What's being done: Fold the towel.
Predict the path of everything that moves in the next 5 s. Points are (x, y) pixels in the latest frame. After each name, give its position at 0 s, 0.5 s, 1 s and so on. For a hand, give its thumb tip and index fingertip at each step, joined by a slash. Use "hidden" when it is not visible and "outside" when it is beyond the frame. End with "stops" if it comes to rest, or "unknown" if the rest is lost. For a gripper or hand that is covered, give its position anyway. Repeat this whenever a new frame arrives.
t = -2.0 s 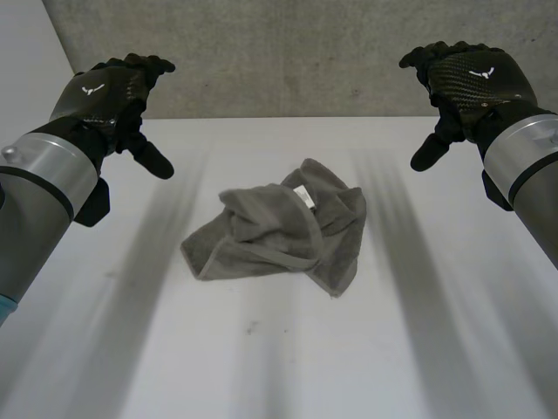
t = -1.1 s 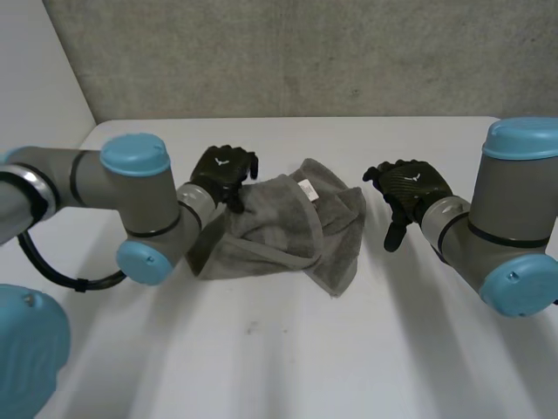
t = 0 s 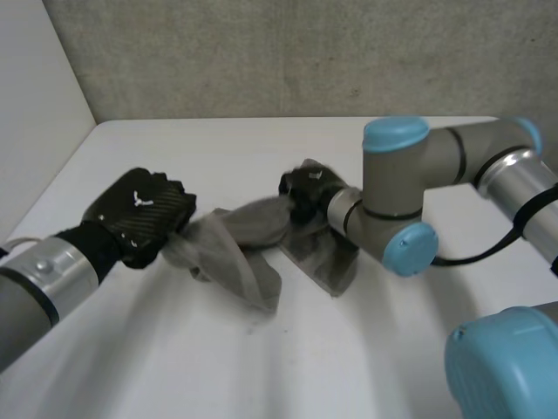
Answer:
gray towel: (266, 240) (289, 141) (318, 253) (307, 254) (305, 254) (303, 254) (303, 251) (304, 250) (304, 250) (305, 250) (307, 166)
left hand: (171, 237)/(183, 227) (190, 107)/(202, 91) (218, 257)/(251, 212) (230, 236)/(270, 144) (210, 260)/(222, 189) (214, 262)/(222, 229) (208, 249)/(214, 232) (204, 248)/(210, 230) (208, 252)/(214, 233) (216, 250)/(226, 228) (202, 136)/(208, 115)
right hand: (295, 218)/(282, 194) (331, 107)/(309, 82) (364, 244)/(316, 194) (382, 221)/(352, 144) (394, 308)/(366, 234) (378, 325)/(350, 260) (390, 284)/(376, 248) (416, 261)/(406, 228) (400, 262)/(388, 226) (393, 254)/(385, 218) (417, 98)/(410, 70)

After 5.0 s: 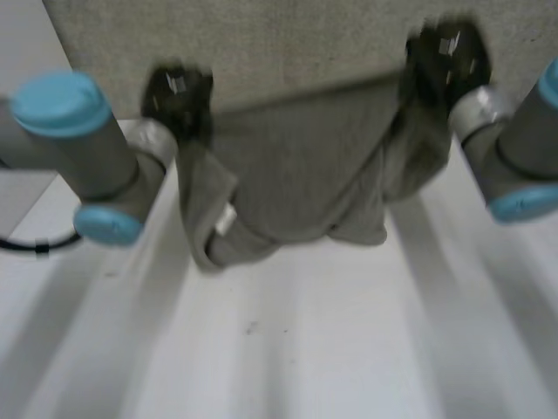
gray towel: (307, 166) (292, 179) (285, 215) (285, 223) (288, 223) (290, 223) (294, 217) (302, 190) (315, 209) (311, 151) (302, 96)
left hand: (202, 136)/(208, 115) (190, 239)/(201, 220) (198, 252)/(211, 232) (196, 251)/(209, 230) (179, 255)/(191, 232) (160, 261)/(169, 237) (134, 250)/(143, 223) (83, 168)/(102, 139) (105, 159)/(123, 136) (125, 122)/(137, 103) (121, 90)/(132, 69)
right hand: (417, 98)/(410, 70) (417, 203)/(398, 182) (417, 283)/(396, 242) (431, 275)/(420, 234) (449, 261)/(437, 227) (467, 251)/(451, 225) (482, 244)/(463, 223) outside (500, 141)/(479, 123) (509, 95)/(490, 76) (512, 69)/(495, 48)

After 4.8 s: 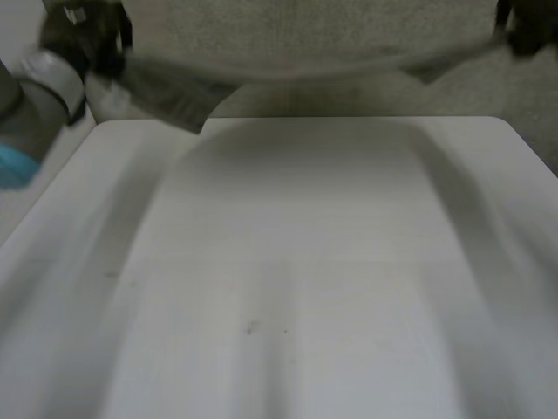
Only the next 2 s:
gray towel: (301, 74) (304, 128) (307, 182) (310, 236) (307, 235)
left hand: (117, 70)/(126, 49) (128, 119)/(140, 99) (139, 168)/(153, 150) (150, 217)/(166, 200) (167, 217)/(194, 170)
right hand: (518, 49)/(500, 28) (504, 100)/(486, 78) (490, 151)/(471, 129) (476, 203)/(456, 179) (464, 204)/(439, 151)

